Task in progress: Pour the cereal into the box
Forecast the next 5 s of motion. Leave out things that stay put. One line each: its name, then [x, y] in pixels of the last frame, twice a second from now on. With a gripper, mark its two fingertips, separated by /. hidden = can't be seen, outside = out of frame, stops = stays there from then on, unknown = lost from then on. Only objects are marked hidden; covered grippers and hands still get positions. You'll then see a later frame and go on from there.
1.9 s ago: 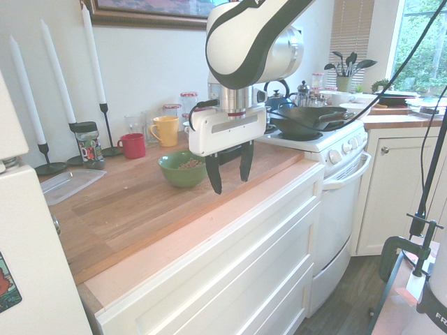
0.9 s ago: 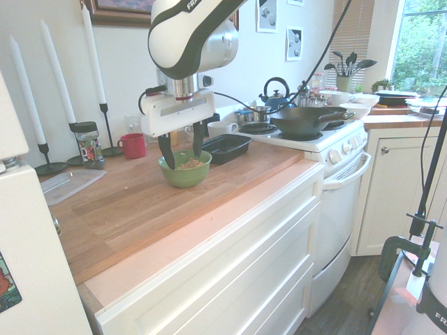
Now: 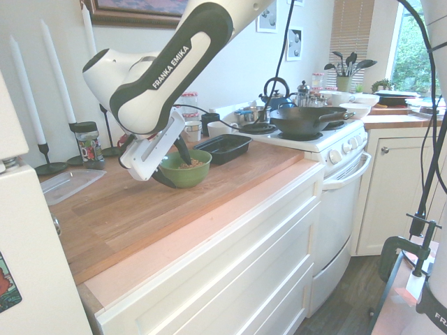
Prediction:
green bowl: [185, 169] [185, 169] [186, 168] [191, 168] [193, 165] [192, 139] [199, 125] [203, 122] stops
tan cereal: [190, 165] [190, 165] [191, 165] [197, 164] [200, 161] hidden hidden hidden hidden [216, 142] [218, 146]
robot gripper: [175, 188]/[190, 165] [179, 189]/[189, 170] [184, 188]/[187, 172] [186, 187]/[188, 173] [184, 184]/[186, 170] [177, 153]/[182, 140] [180, 132]/[188, 124] [184, 122]/[193, 118] [187, 117]/[197, 115] [190, 114]/[199, 112] [194, 110]/[203, 110]

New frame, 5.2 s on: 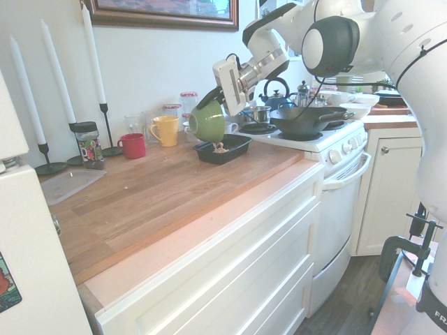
green bowl: [207, 121] [204, 122] [202, 123] [193, 123] [175, 120] [172, 133] [173, 149] [173, 161] [171, 169] [169, 172] [165, 174]
robot gripper: [197, 108]/[205, 109] [195, 108]/[203, 109] [193, 108]/[202, 110] [182, 111]/[191, 112] [157, 119]/[167, 115] [155, 140]/[163, 131] [158, 163]/[164, 151] [160, 180]/[164, 166] [160, 188]/[164, 173] [156, 191]/[162, 176] [151, 192]/[161, 176]

